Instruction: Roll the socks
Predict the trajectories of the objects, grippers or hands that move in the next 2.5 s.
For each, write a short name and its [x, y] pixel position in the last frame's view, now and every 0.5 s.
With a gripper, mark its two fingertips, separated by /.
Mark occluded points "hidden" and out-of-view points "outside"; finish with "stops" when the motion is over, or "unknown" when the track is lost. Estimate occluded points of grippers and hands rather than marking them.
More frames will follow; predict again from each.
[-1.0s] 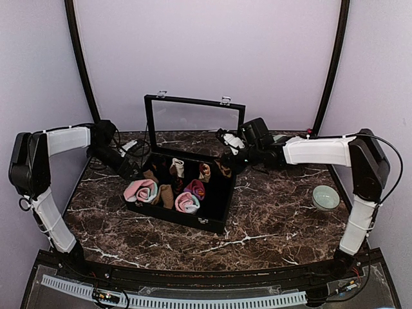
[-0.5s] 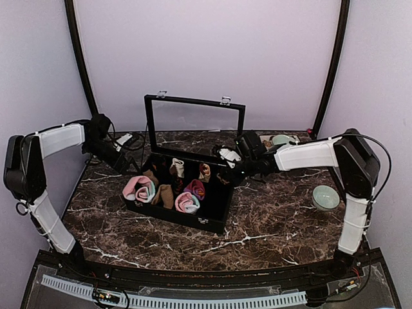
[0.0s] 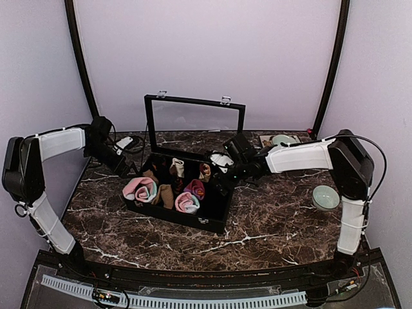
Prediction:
robot's left gripper: [126, 166]/[139, 175] [114, 151]/[129, 160] [94, 153]/[113, 159] [106, 168]/[123, 173] [102, 161]/[121, 166] [101, 162]/[120, 168]
robot's right gripper: [213, 186]/[227, 169] [220, 166]/[238, 150] [265, 154]/[289, 149] [315, 168]/[339, 172] [320, 165]/[342, 169] [313, 158]/[334, 160]

